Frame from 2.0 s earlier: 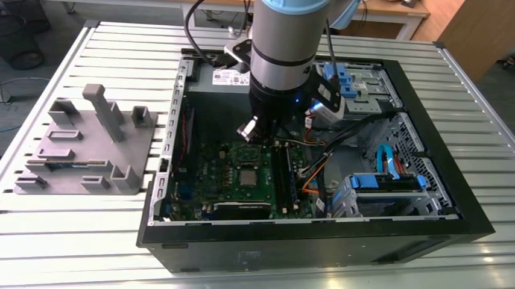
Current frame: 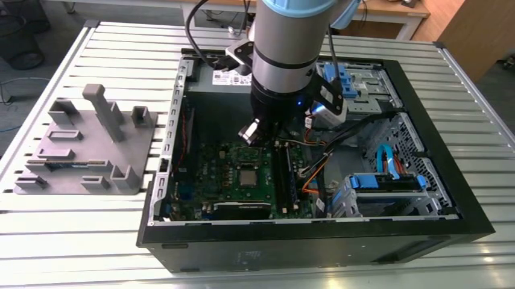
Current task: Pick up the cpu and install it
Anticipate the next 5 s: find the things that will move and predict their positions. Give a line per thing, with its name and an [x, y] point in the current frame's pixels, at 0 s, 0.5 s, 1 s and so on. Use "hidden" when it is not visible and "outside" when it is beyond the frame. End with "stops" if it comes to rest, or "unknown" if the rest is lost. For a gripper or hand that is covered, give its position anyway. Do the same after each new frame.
metal CPU socket load plate: [247, 154] [247, 155] [247, 155] [247, 156] [247, 157] [247, 158] [247, 159] [247, 160] [247, 162] [248, 172] [248, 178]

